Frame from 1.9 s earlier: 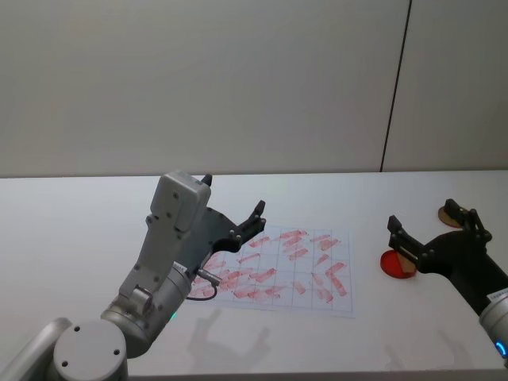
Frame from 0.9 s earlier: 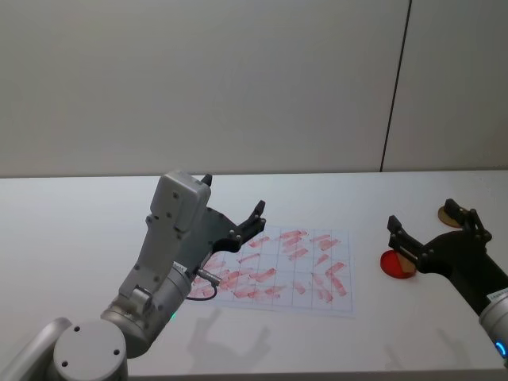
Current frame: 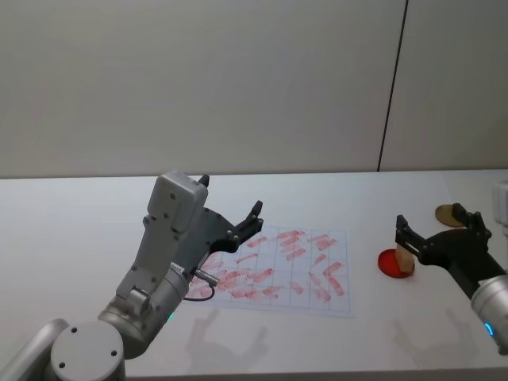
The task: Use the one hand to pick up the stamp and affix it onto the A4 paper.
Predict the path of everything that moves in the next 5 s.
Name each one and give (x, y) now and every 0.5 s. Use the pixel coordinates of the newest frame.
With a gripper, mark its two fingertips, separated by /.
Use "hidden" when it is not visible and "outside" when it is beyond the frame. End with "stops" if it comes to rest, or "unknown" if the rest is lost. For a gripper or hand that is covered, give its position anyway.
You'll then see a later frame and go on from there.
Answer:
wooden stamp: (404, 258) (407, 258) (407, 258) (407, 258) (407, 258) (407, 258) (407, 258) (406, 259) (405, 260) (405, 253) (399, 230)
robot's right gripper: (400, 223)/(452, 210) (406, 223)/(456, 215) (405, 231)/(452, 227) (398, 241)/(443, 239) (388, 250)/(432, 248) (389, 255)/(419, 252) (399, 258)/(409, 256) (399, 260)/(409, 259) (400, 264)/(410, 264) (400, 261)/(409, 261) (395, 220)/(406, 219)

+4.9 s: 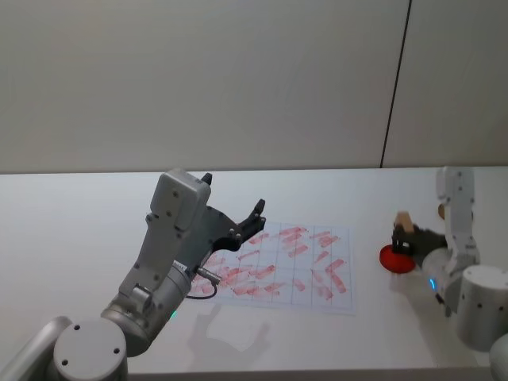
wooden stamp: (404, 228) (378, 237) (351, 247) (325, 256) (315, 273) (312, 280) (310, 285) (310, 287) (313, 286) (319, 274) (341, 242)
robot's right gripper: (396, 230)/(406, 229) (386, 197)/(396, 196) (348, 224)/(358, 222) (317, 258)/(327, 255) (307, 276)/(317, 273) (306, 287)/(315, 283) (304, 291)/(314, 288) (305, 296)/(314, 293) (306, 298)/(315, 295) (308, 285)/(317, 282) (314, 231)/(324, 229)

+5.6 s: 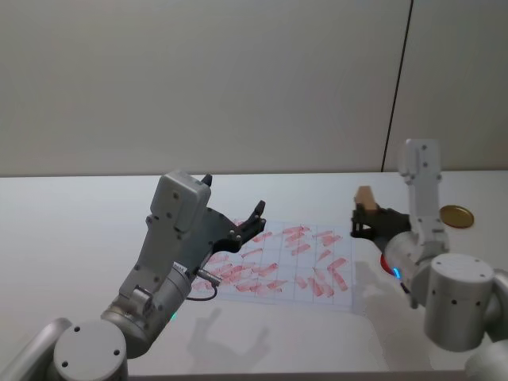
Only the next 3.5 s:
wooden stamp: (366, 204) (403, 219) (419, 239) (410, 251) (401, 255) (403, 257) stops
robot's right gripper: (358, 209)/(369, 208) (397, 224)/(408, 223) (412, 245)/(423, 245) (403, 255)/(413, 254) (390, 252)/(406, 251) (378, 240)/(415, 239) (381, 208)/(427, 206) (391, 186)/(440, 183)

